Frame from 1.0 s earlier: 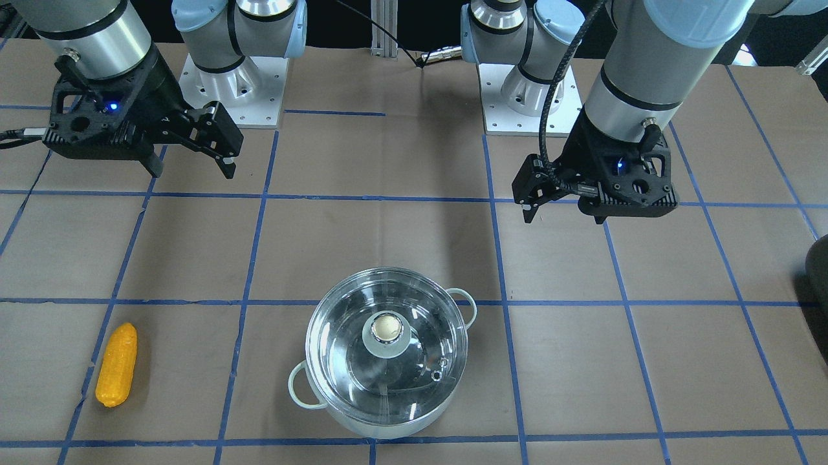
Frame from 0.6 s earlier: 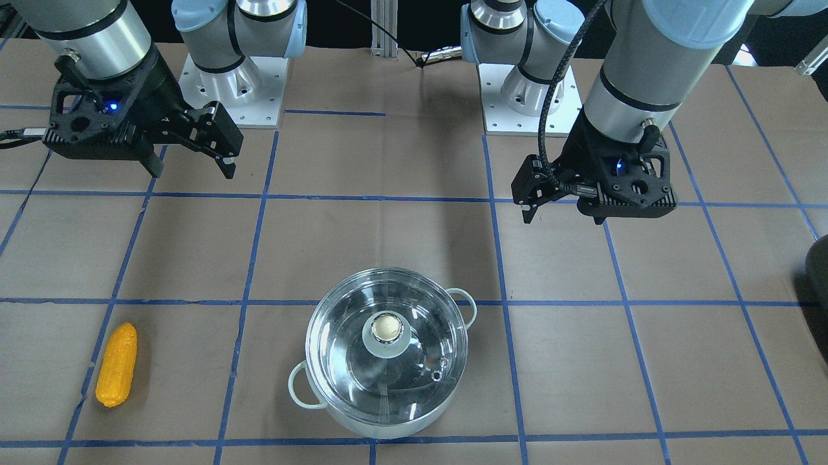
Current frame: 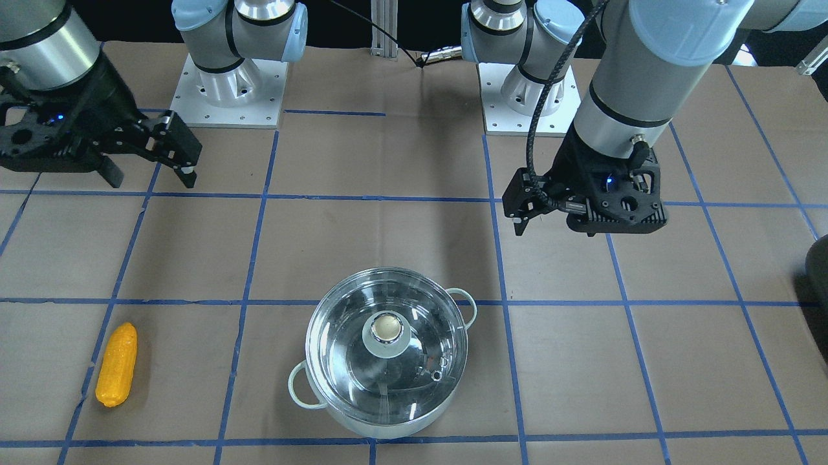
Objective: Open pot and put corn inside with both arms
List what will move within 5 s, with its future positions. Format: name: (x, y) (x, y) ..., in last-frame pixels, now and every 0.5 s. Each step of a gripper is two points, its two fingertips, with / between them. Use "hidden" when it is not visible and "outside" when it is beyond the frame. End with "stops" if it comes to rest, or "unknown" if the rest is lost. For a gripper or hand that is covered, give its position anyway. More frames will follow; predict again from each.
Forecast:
yellow corn cob: (116, 364) (116, 364) (116, 364) (116, 364) (98, 346) (111, 334) (210, 336) (309, 339) (362, 345) (380, 354) (378, 352)
glass pot lid: (387, 344) (387, 344) (387, 344) (387, 344) (387, 344) (410, 343) (500, 341) (591, 339) (613, 349) (592, 364) (586, 366)
robot's left gripper: (581, 232)/(516, 231) (479, 273)/(414, 272) (418, 309)/(355, 310) (410, 331)/(350, 332) (406, 335)/(361, 336) (402, 334)/(370, 334) (431, 308)/(396, 309) (601, 321)/(565, 319) (654, 356)/(624, 352) (615, 360)/(589, 357) (613, 358)/(580, 354)
robot's right gripper: (190, 188)/(123, 188) (143, 300)/(82, 305) (140, 362)/(86, 370) (146, 358)/(106, 364) (133, 358)/(110, 362) (102, 316)/(75, 319) (154, 303)/(125, 305) (309, 320)/(283, 323) (393, 331)/(369, 333) (394, 346)/(371, 347) (392, 348)/(370, 350)

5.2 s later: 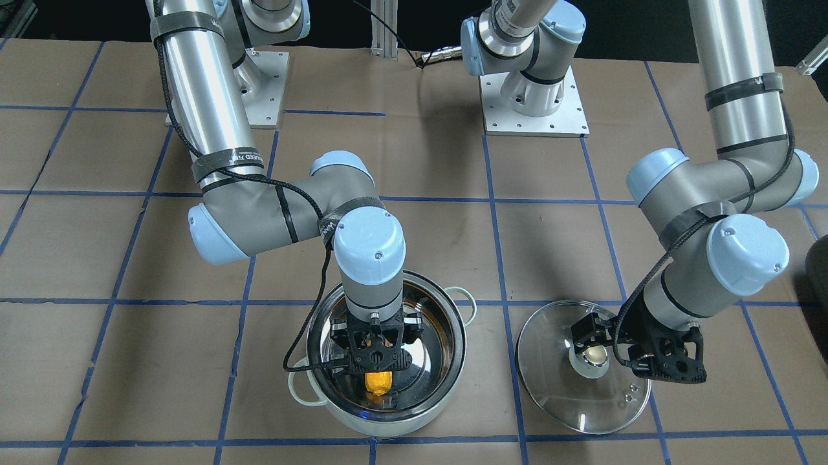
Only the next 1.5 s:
robot's left gripper: (621, 355)/(577, 350) (632, 313)/(577, 306) (631, 249)/(571, 240) (606, 238)/(545, 230)
robot's right gripper: (393, 348)/(368, 350) (405, 336)/(350, 340) (346, 270)/(281, 270) (248, 188)/(179, 181)

